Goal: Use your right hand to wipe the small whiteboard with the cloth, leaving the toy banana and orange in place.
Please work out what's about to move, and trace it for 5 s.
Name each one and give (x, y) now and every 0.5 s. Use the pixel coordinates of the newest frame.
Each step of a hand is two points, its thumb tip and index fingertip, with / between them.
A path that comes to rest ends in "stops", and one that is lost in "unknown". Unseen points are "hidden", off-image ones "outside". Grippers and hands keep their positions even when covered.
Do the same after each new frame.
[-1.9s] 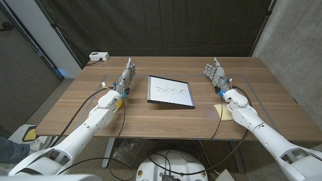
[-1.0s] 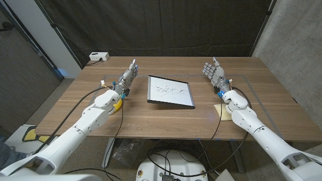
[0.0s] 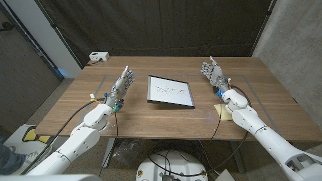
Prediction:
left robot hand: (127, 66)/(131, 70) (125, 69)/(131, 76) (125, 73)/(132, 81) (126, 75)/(134, 83) (130, 76)/(138, 85) (135, 77)/(141, 86) (138, 77)/(142, 88) (141, 78)/(143, 88) (144, 79)/(144, 87) (147, 81)/(146, 87) (151, 83)/(147, 87)

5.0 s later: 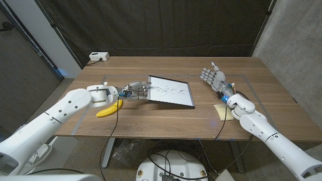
small whiteboard: (170, 92) (170, 92) (170, 92) (170, 92) (170, 92) (170, 92) (171, 92) (171, 92) (171, 90) (172, 87) (173, 86)
left robot hand: (151, 83)/(147, 87) (152, 84)/(149, 88) (153, 84)/(150, 88) (154, 85)/(151, 89) (155, 86)/(152, 89) (156, 87)/(152, 89) (157, 87)/(153, 89) (157, 86)/(153, 89) (157, 84)/(153, 87) (157, 81)/(153, 84) (158, 81)/(154, 84)
right robot hand: (212, 62)/(204, 69) (212, 62)/(204, 69) (212, 63)/(204, 69) (212, 63)/(204, 70) (212, 63)/(204, 70) (212, 63)/(204, 70) (213, 64)/(204, 70) (215, 63)/(206, 69) (216, 62)/(209, 66) (218, 62)/(213, 63) (221, 65)/(217, 62)

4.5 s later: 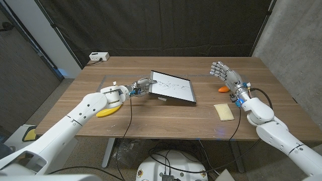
small whiteboard: (172, 87) (173, 86) (174, 84) (175, 83) (173, 81) (174, 80) stops
left robot hand: (157, 81)/(153, 84) (158, 81)/(154, 84) (159, 80)/(155, 83) (159, 79)/(155, 82) (158, 76)/(154, 79) (158, 76)/(154, 79) (159, 76)/(155, 79) stops
right robot hand: (218, 62)/(213, 63) (221, 65)/(217, 62) (223, 68)/(221, 62) (226, 72)/(225, 62) (226, 78)/(226, 65) (225, 85)/(226, 71) (225, 92)/(225, 78) (224, 99)/(224, 84) (223, 106)/(223, 91) (220, 110)/(221, 95) (220, 111)/(220, 96)

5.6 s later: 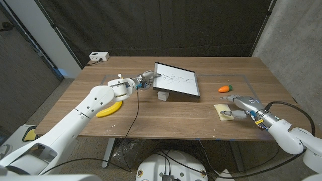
pale yellow cloth: (224, 112) (224, 112) (224, 112) (224, 112) (224, 112) (224, 112) (224, 111) (225, 111) (225, 109) (223, 101) (218, 94)
right robot hand: (220, 113)/(220, 98) (220, 114)/(220, 100) (221, 116)/(220, 103) (221, 117)/(220, 104) (221, 117)/(219, 106) (221, 118)/(219, 107) (222, 116)/(220, 107) (222, 114)/(221, 107) (221, 111)/(222, 105) (219, 103)/(221, 97) (214, 95)/(217, 89)

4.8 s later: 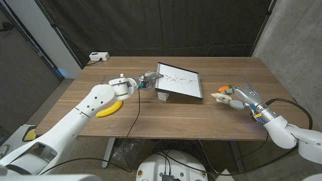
pale yellow cloth: (221, 97) (213, 89) (203, 87) (196, 85) (192, 83) (189, 83) (186, 82) (183, 81) (180, 78) (183, 77) (188, 78)
right robot hand: (217, 99)/(220, 93) (210, 90)/(213, 84) (199, 87)/(202, 82) (192, 86)/(194, 80) (188, 84)/(190, 79) (185, 84)/(187, 78) (182, 83)/(184, 78) (179, 82)/(180, 77) (176, 80)/(177, 74) (179, 79)/(181, 73) (185, 80)/(187, 74)

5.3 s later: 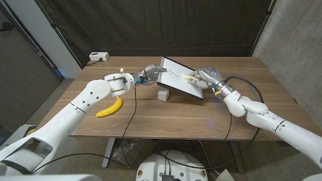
pale yellow cloth: (190, 78) (188, 76) (186, 75) (185, 74) (188, 76) (187, 77) (181, 77) (181, 74) (186, 73) (190, 77) (186, 77)
right robot hand: (187, 80)/(189, 74) (184, 78)/(186, 72) (182, 76)/(184, 71) (182, 75)/(183, 70) (185, 77)/(187, 72) (184, 78)/(186, 73) (178, 78)/(179, 72) (177, 75)/(179, 70) (182, 74)/(184, 69) (186, 78)/(188, 73) (182, 78)/(184, 73)

